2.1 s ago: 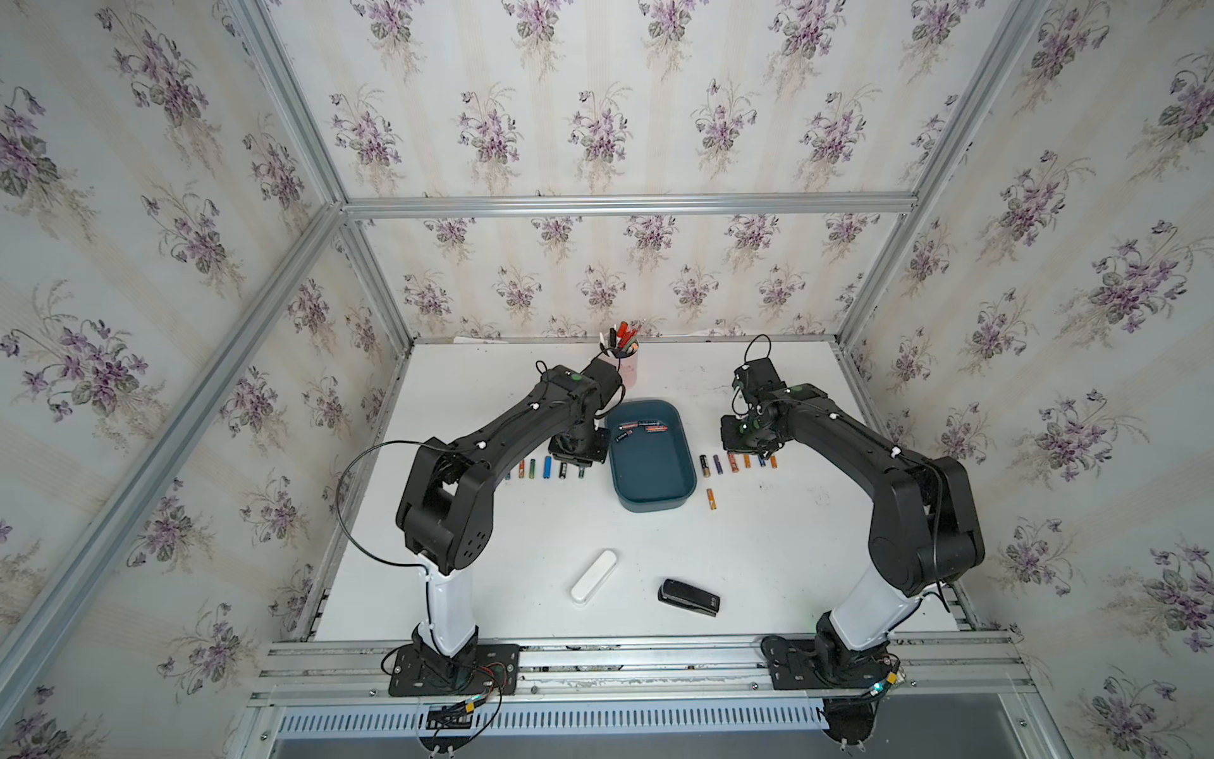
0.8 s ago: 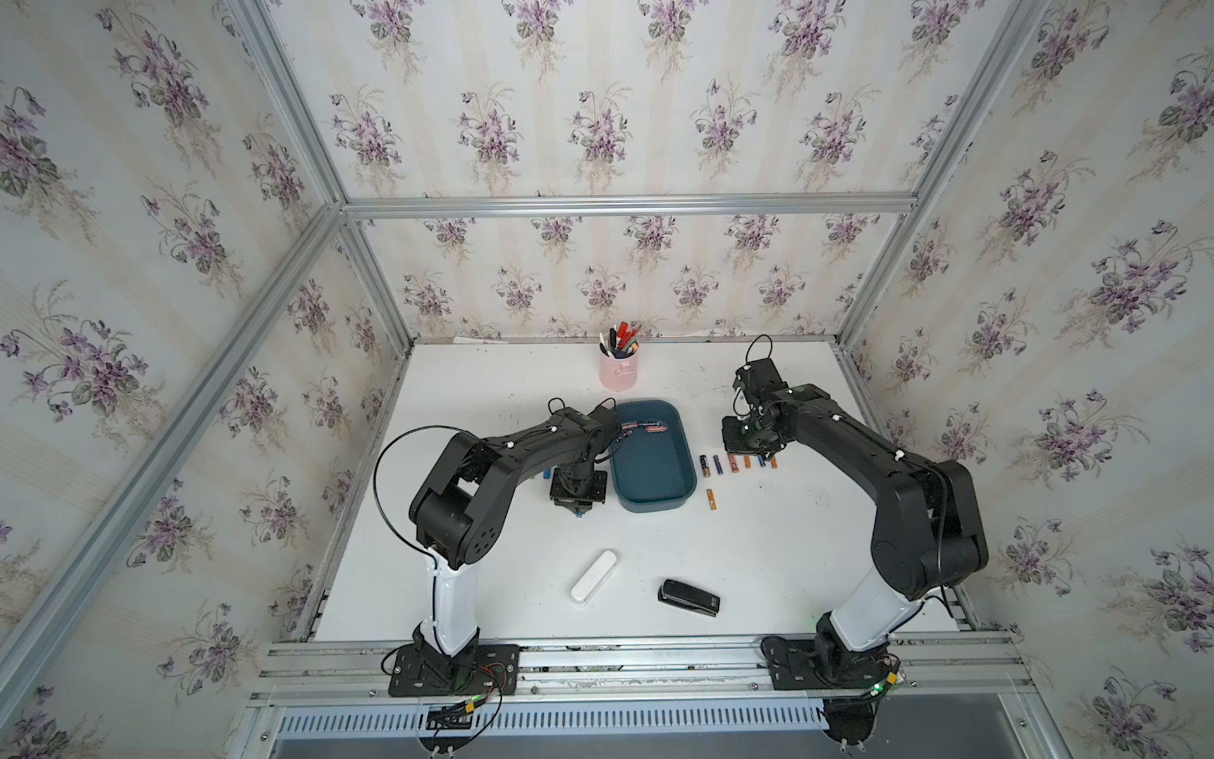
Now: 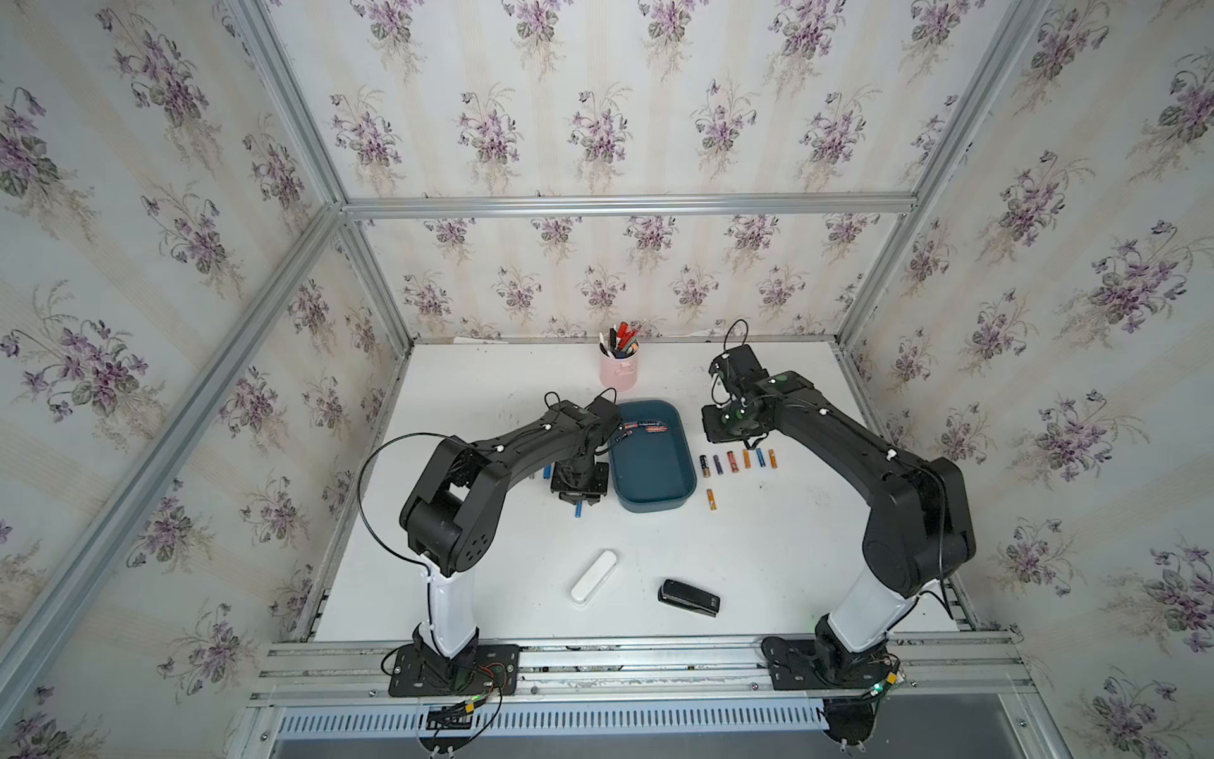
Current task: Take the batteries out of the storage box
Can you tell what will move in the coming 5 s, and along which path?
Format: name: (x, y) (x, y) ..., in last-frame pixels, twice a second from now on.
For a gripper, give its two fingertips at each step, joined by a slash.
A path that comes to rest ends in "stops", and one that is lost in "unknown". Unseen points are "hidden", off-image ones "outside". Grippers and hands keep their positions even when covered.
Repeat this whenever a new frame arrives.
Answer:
robot's left gripper: (575, 502)/(590, 503) (562, 491)/(578, 492) (553, 491)/(569, 491) (553, 494)/(568, 494) (553, 494)/(568, 494) (553, 491)/(568, 491) (554, 479)/(570, 479) (556, 465)/(572, 466) stops
robot's right gripper: (707, 433)/(718, 432) (653, 430)/(667, 423) (640, 430)/(658, 419) (645, 433)/(663, 421) (648, 438)/(660, 431) (649, 444)/(657, 439) (648, 441)/(654, 438) (665, 432)/(672, 430) (723, 470)/(731, 470) (725, 495)/(733, 495) (723, 502)/(732, 502)

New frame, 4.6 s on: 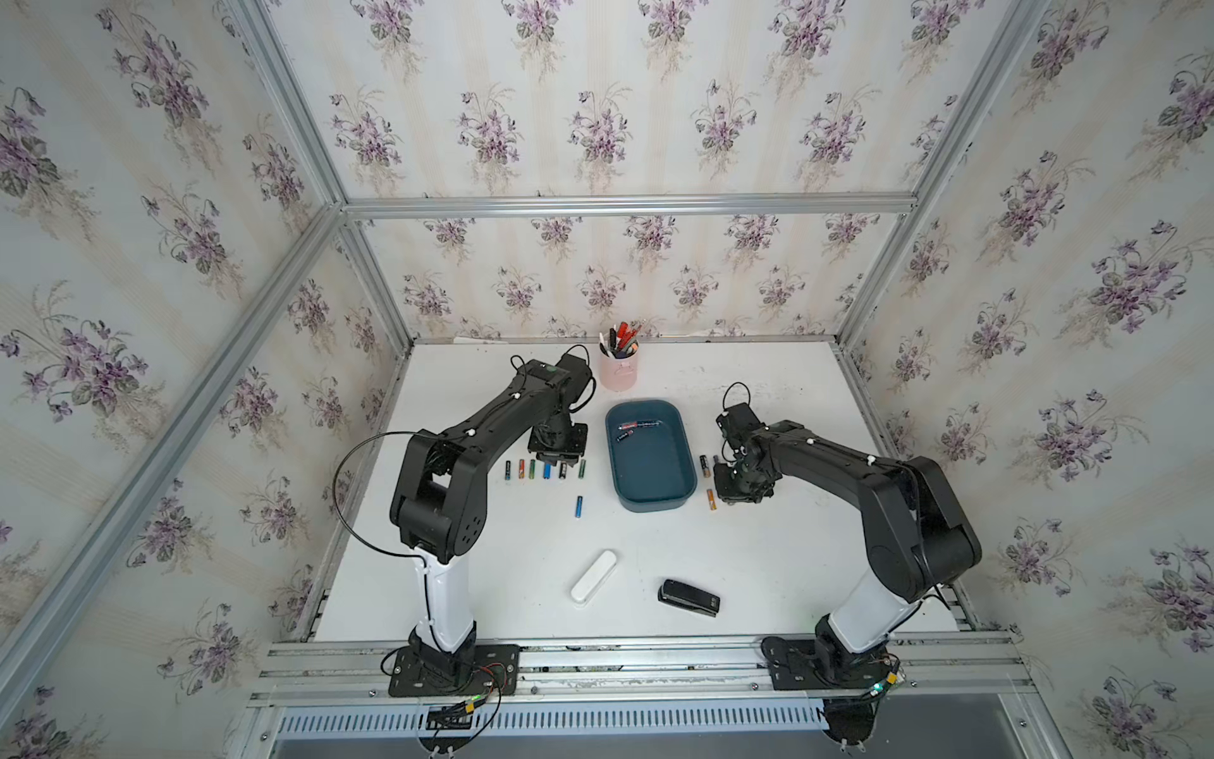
robot's left gripper: (556, 464)/(572, 465) (556, 464)/(572, 465) (556, 459)/(572, 460) (575, 425)/(591, 427) (618, 418)/(633, 422) (622, 426)/(636, 432) (618, 431)/(631, 438) (615, 431)/(628, 439) (619, 436)/(626, 441) (622, 440)/(632, 446) (624, 444)/(628, 446)
robot's right gripper: (725, 498)/(733, 498) (722, 502)/(732, 502) (719, 497)/(732, 497) (714, 468)/(727, 468) (712, 460)/(725, 460) (708, 464)/(721, 464) (693, 475)/(706, 475) stops

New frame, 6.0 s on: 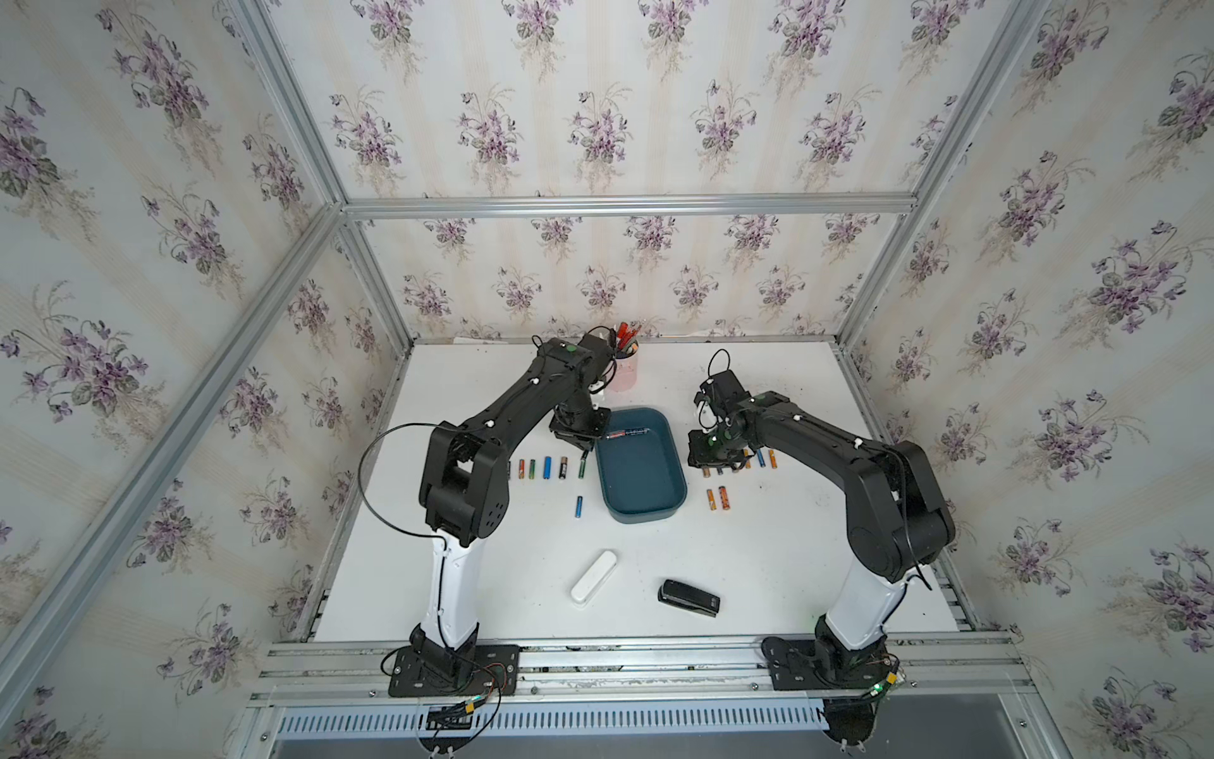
robot's left gripper: (586, 448)/(591, 448) (558, 494)/(564, 494) (559, 499)/(565, 499) (556, 501)/(564, 501) (555, 500)/(566, 500) (552, 476)/(568, 476) (531, 488)/(548, 487) (524, 487)/(540, 485) stops
robot's right gripper: (690, 463)/(702, 462) (692, 463)/(705, 462) (694, 464)/(707, 463) (695, 464)/(707, 463) (695, 464)/(708, 463) (675, 438)/(689, 434) (639, 438)/(652, 431) (624, 435)/(638, 424) (624, 436)/(638, 424) (627, 440)/(636, 433) (628, 445)/(637, 439)

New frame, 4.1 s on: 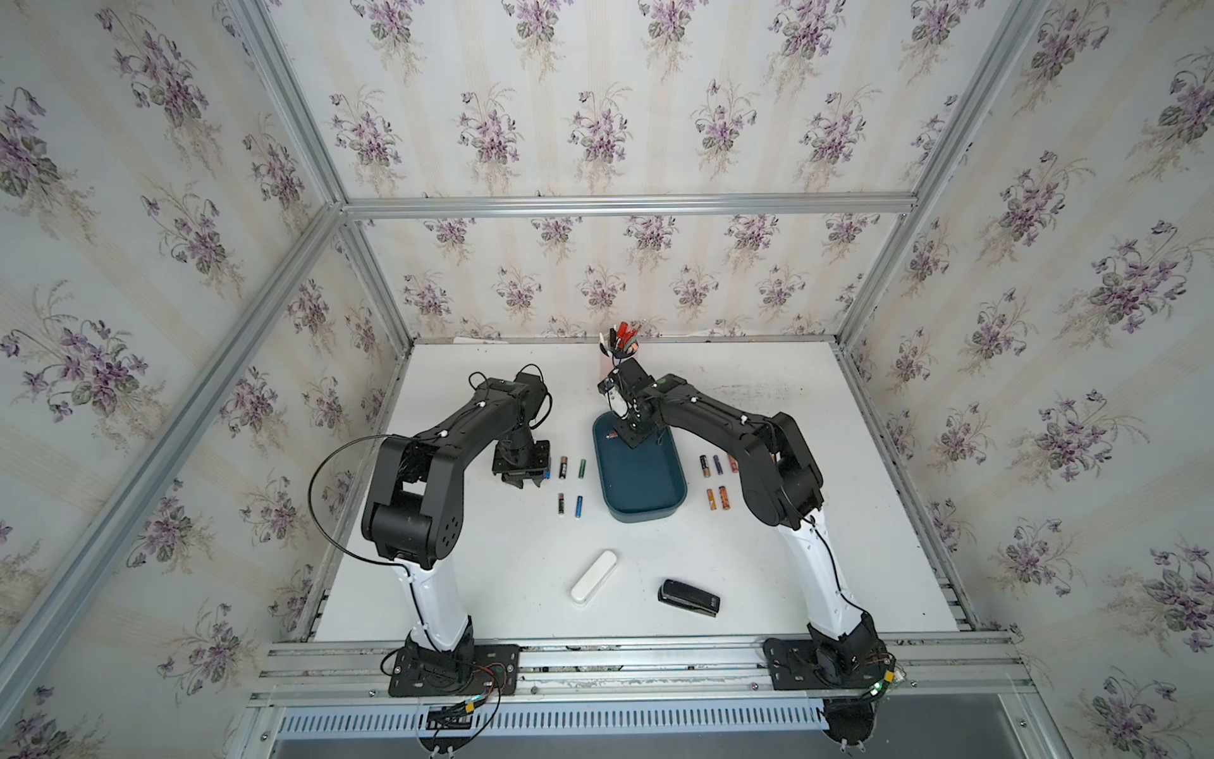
robot's left gripper: (523, 487)/(538, 485) (522, 486)/(538, 485) (523, 482)/(539, 481) (527, 470)/(542, 469) (532, 467)/(548, 467) (541, 454)/(557, 454) (542, 457)/(558, 458) (546, 457)/(561, 458) (550, 443)/(570, 445) (601, 413)/(619, 421) (612, 422)/(632, 435)
robot's right gripper: (625, 438)/(638, 426) (627, 441)/(635, 434) (629, 444)/(636, 440) (634, 441)/(640, 439) (657, 438)/(664, 436) (733, 475)/(741, 475) (735, 490)/(743, 490) (735, 495)/(745, 495) (734, 487)/(749, 487) (731, 472)/(748, 472) (726, 474)/(743, 474)

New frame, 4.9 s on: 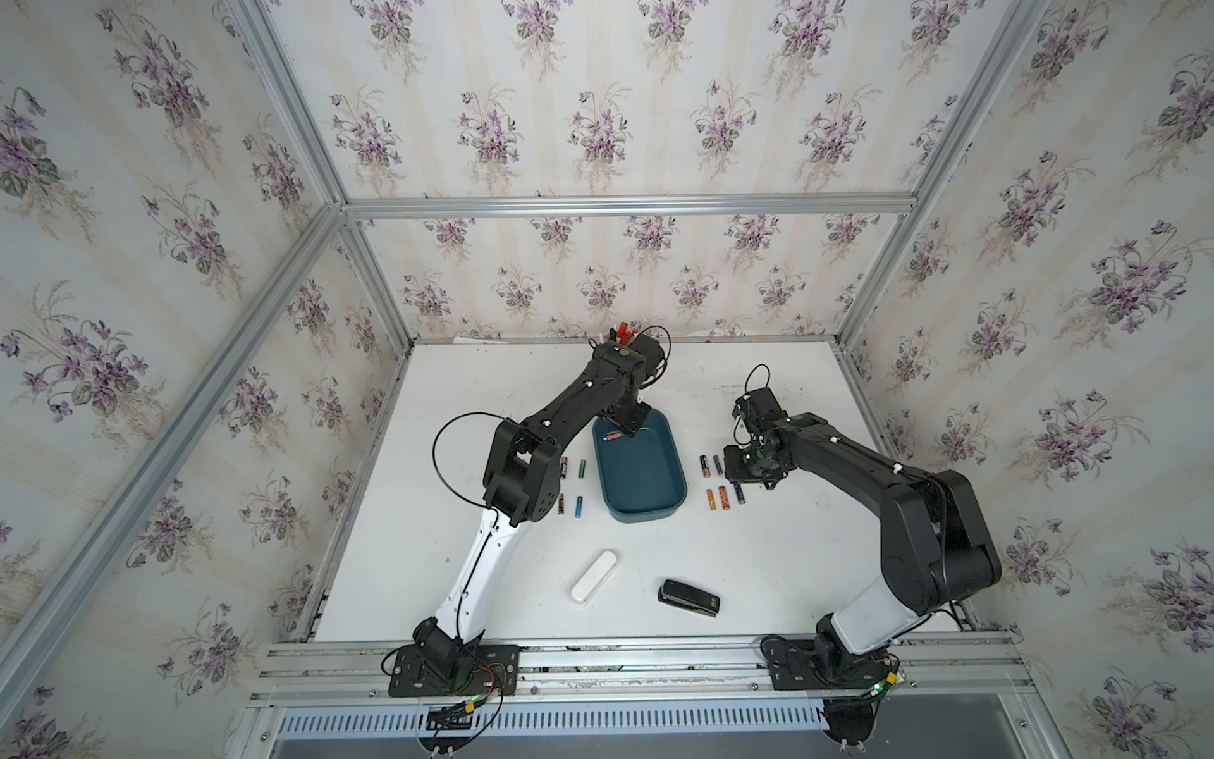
robot's left gripper: (612, 421)/(631, 432) (610, 428)/(629, 441) (612, 434)/(626, 444) (609, 437)/(624, 448) (611, 430)/(626, 443) (615, 433)/(627, 443) (617, 441)/(626, 446) (617, 442)/(626, 447) (621, 443)/(625, 445) (620, 439)/(623, 441) (611, 431)/(614, 432)

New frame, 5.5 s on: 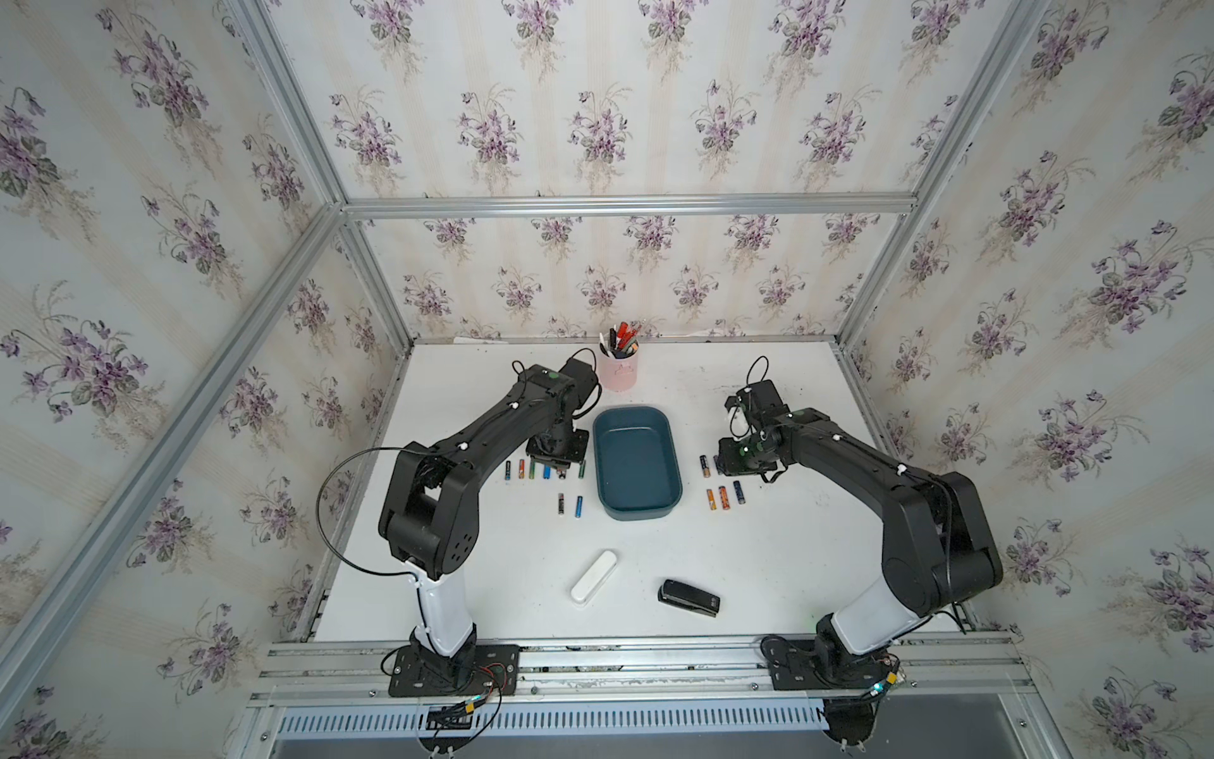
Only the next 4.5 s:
robot's left gripper: (559, 467)/(563, 468) (548, 497)/(553, 497) (542, 507)/(547, 507) (538, 508)/(549, 508) (539, 495)/(555, 496) (516, 450)/(563, 452) (433, 465)/(484, 458) (447, 453)/(494, 450) (452, 444)/(498, 442) (452, 444)/(498, 442)
robot's right gripper: (717, 466)/(732, 466) (716, 469)/(730, 468) (714, 469)/(728, 468) (713, 469)/(727, 468) (712, 466)/(728, 465) (702, 444)/(740, 440) (734, 420)/(781, 425) (791, 448)/(839, 463) (773, 441)/(820, 448) (775, 430)/(822, 437)

